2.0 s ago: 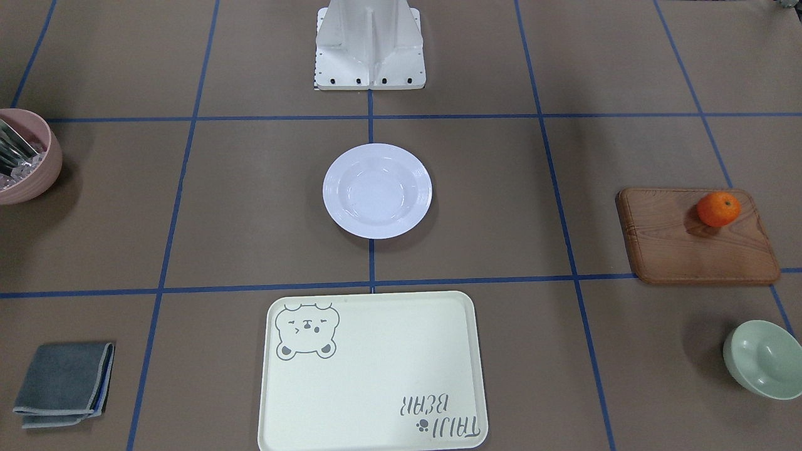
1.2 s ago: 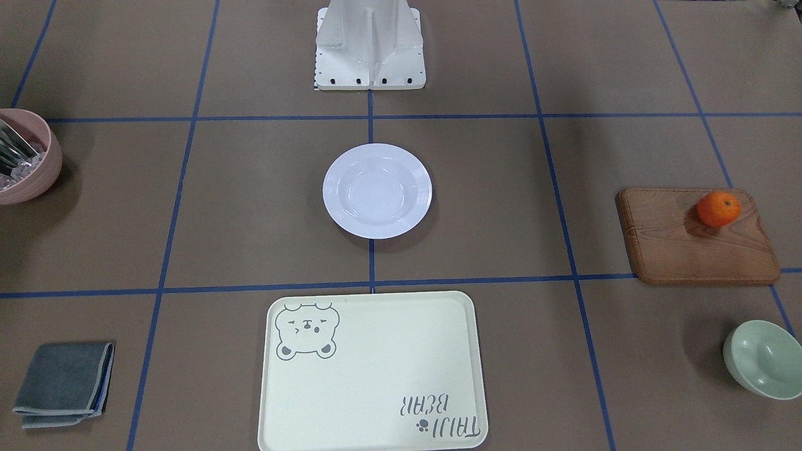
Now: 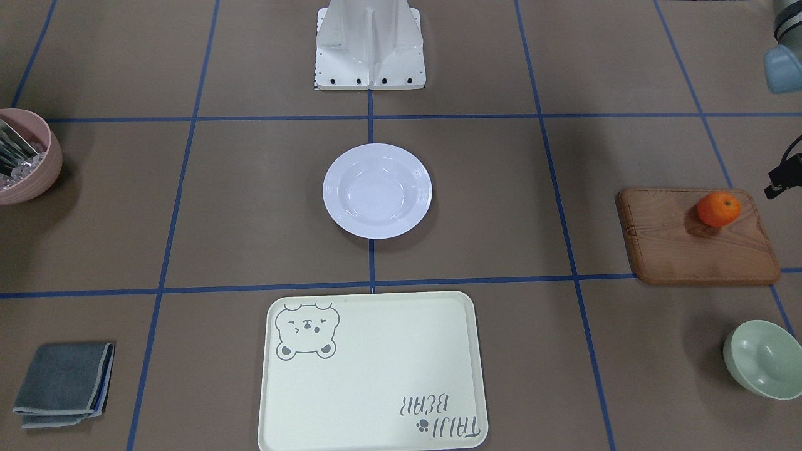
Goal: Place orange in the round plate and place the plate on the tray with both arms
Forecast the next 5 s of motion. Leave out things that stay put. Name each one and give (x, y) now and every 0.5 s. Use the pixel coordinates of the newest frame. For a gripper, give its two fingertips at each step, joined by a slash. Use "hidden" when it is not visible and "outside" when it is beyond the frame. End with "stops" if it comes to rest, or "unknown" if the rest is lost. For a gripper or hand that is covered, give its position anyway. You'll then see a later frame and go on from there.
orange: (718, 209) (718, 209) (718, 209) (718, 209) (673, 206) (591, 201) (502, 199) (412, 198) (388, 194) (380, 188) (375, 184)
robot's left gripper: outside/(769, 196) (773, 210)/(731, 211) (754, 211)/(713, 211) (740, 211)/(700, 210) (714, 207)/(684, 205) (627, 199)/(595, 202) (469, 176)/(436, 184) (413, 186)/(381, 196) (398, 188)/(368, 197) (403, 177)/(363, 186) (470, 186)/(426, 196)
robot's right gripper: outside outside outside outside outside outside outside (53, 214)/(7, 219) (103, 206)/(64, 212) (148, 203)/(108, 210) (251, 196)/(216, 206)

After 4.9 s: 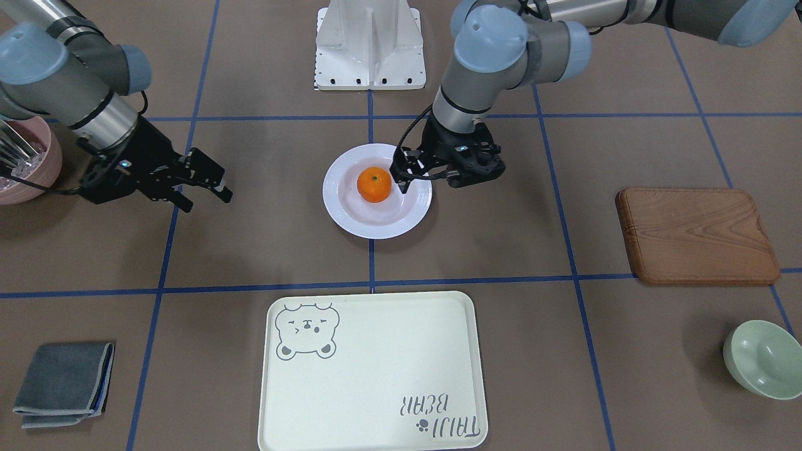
orange: (375, 184) (375, 184) (375, 184) (377, 184) (381, 184) (385, 183) (392, 187) (407, 205) (421, 223) (425, 253) (406, 307)
round white plate: (377, 190) (377, 190) (378, 190) (380, 190) (383, 190) (387, 190) (392, 192) (400, 204) (408, 215) (408, 241) (391, 294)
robot's left gripper: (450, 181)/(408, 190) (582, 214)/(533, 224) (660, 241)/(608, 252) (686, 242)/(634, 252) (695, 243)/(643, 253) stops
robot's right gripper: (230, 199)/(194, 209) (310, 189)/(283, 199) (340, 184)/(315, 194) (352, 189)/(326, 198) (356, 191)/(331, 200) (365, 185)/(340, 193) (376, 181)/(351, 189) (379, 183)/(366, 187) (381, 188)/(380, 188) (361, 231)/(360, 231) (338, 308)/(337, 308)

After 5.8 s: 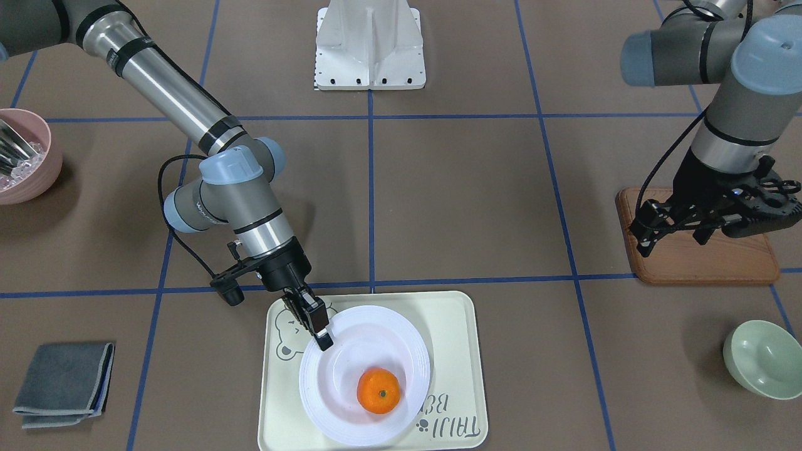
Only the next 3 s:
robot's left gripper: (696, 242)/(643, 252) (696, 241)/(644, 252) (703, 237)/(651, 247) (777, 210)/(722, 208) outside outside outside
robot's right gripper: (327, 347)/(325, 345) (265, 335)/(236, 328) (129, 277)/(75, 271) outside outside outside outside

